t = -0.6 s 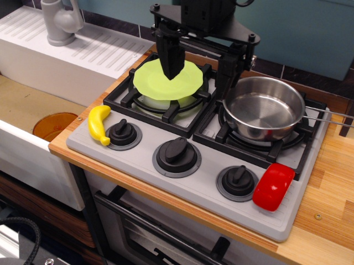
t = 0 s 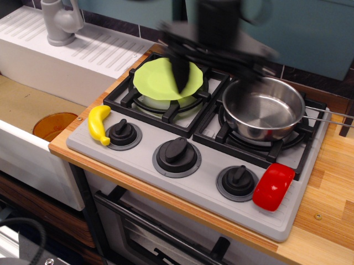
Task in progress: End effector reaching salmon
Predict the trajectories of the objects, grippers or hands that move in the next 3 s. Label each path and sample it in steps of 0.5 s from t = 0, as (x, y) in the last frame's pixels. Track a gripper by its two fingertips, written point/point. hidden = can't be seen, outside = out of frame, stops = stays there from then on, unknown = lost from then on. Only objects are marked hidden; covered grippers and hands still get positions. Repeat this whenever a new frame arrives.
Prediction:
black robot gripper: (180, 93)/(237, 114) (267, 143)/(328, 163) (268, 173)/(321, 199) (254, 183)/(304, 209) (255, 188)/(304, 214) stops

